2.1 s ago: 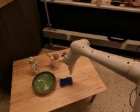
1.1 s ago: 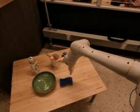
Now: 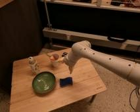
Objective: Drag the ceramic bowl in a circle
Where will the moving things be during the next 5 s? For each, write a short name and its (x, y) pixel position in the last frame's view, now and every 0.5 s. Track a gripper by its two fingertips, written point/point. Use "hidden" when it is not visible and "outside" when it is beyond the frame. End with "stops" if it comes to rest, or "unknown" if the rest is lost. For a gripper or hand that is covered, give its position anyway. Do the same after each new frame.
green ceramic bowl: (44, 83) (44, 83) (44, 83) (44, 83) (44, 83) (44, 83) (41, 83) (41, 83) (43, 83) (47, 82) (52, 80)
robot's right gripper: (68, 72)/(56, 63) (66, 70)/(53, 64) (63, 71)/(49, 68) (61, 74)/(48, 72) (60, 76)/(46, 75) (56, 77)/(47, 77) (55, 79)/(48, 79) (56, 79)/(47, 79) (52, 78)/(51, 78) (57, 73)/(56, 72) (63, 75)/(62, 75)

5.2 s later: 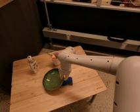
green ceramic bowl: (53, 80) (46, 89) (39, 91) (35, 83) (43, 76) (53, 81) (54, 90) (43, 94) (30, 92) (36, 79) (50, 74)
robot's right gripper: (63, 80)/(62, 80) (59, 90)/(58, 90) (49, 88)/(48, 89) (45, 80)/(44, 80) (53, 75)/(52, 75) (65, 79)/(64, 79) (66, 90)/(65, 90) (54, 92)/(53, 93) (41, 88)/(40, 88) (46, 77)/(45, 77) (60, 75)/(59, 74)

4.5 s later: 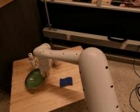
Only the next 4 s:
green ceramic bowl: (36, 79) (50, 74) (54, 81) (45, 96) (34, 96) (39, 84) (46, 74) (54, 78) (51, 88)
robot's right gripper: (46, 77)/(45, 77) (60, 75)/(59, 74) (64, 82)/(63, 82) (57, 94)/(56, 94) (46, 92)/(45, 92) (45, 81)/(44, 82) (55, 72)/(54, 72) (65, 77)/(65, 77) (63, 88)/(62, 88)

